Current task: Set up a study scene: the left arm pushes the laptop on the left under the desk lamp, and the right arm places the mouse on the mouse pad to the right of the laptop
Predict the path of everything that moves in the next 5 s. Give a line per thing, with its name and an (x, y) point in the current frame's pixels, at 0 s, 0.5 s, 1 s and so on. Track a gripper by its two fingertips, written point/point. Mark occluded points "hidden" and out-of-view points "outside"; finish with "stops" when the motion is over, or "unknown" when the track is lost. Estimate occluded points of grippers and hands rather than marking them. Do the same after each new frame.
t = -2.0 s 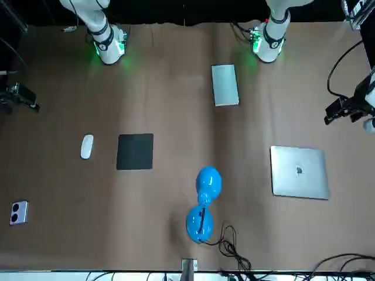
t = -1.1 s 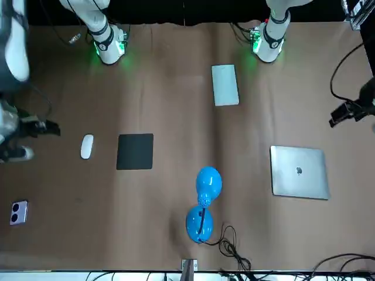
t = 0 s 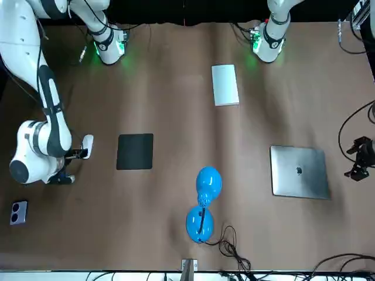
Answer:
white computer mouse: (87, 146) (87, 146) (87, 146) (87, 146) (105, 147) (126, 149) (133, 152) stops
closed silver laptop: (299, 172) (299, 172) (299, 172) (299, 172) (297, 172) (290, 171) (279, 168) (266, 165) (252, 162) (239, 159) (225, 159)
left gripper: (87, 153)/(69, 155) (91, 150)/(75, 152) (92, 149)/(78, 150) (93, 148)/(81, 148) (110, 149)/(99, 149) (132, 150)/(120, 150) (139, 152)/(127, 152) (140, 153)/(127, 152) (141, 153)/(126, 153) (137, 153)/(119, 154) (98, 154)/(76, 156)
right gripper: (347, 152)/(345, 175) (340, 162)/(343, 185) (334, 164)/(337, 187) (327, 166)/(331, 188) (323, 166)/(327, 188) (316, 165)/(319, 187) (304, 163)/(307, 186) (290, 161)/(293, 183) (277, 157)/(280, 179) (263, 154)/(266, 176) (250, 151)/(252, 173)

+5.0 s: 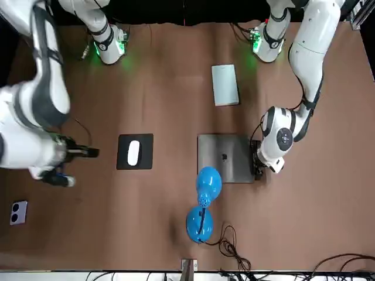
closed silver laptop: (225, 159) (215, 156) (201, 152) (194, 150) stops
left gripper: (98, 154)/(76, 156) (71, 145)/(46, 145) (52, 133)/(25, 131) (36, 108)/(9, 108) (37, 100)/(10, 100) (39, 100)/(12, 99) (40, 103)/(13, 102) (40, 106)/(14, 106) (41, 110)/(14, 110) stops
right gripper: (250, 151)/(252, 173) (240, 147)/(243, 170) (225, 142)/(228, 164) (219, 142)/(220, 164) (232, 147)/(230, 169) (253, 154)/(251, 175) (273, 158)/(276, 174) (290, 159)/(301, 167) (306, 161)/(327, 159) (320, 144)/(346, 141) (331, 116)/(361, 117)

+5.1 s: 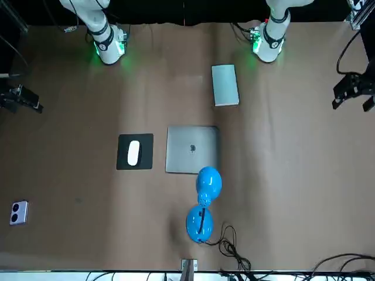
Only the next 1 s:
right gripper: (334, 108)/(365, 111) (327, 106)/(357, 106) (328, 107)/(357, 104)

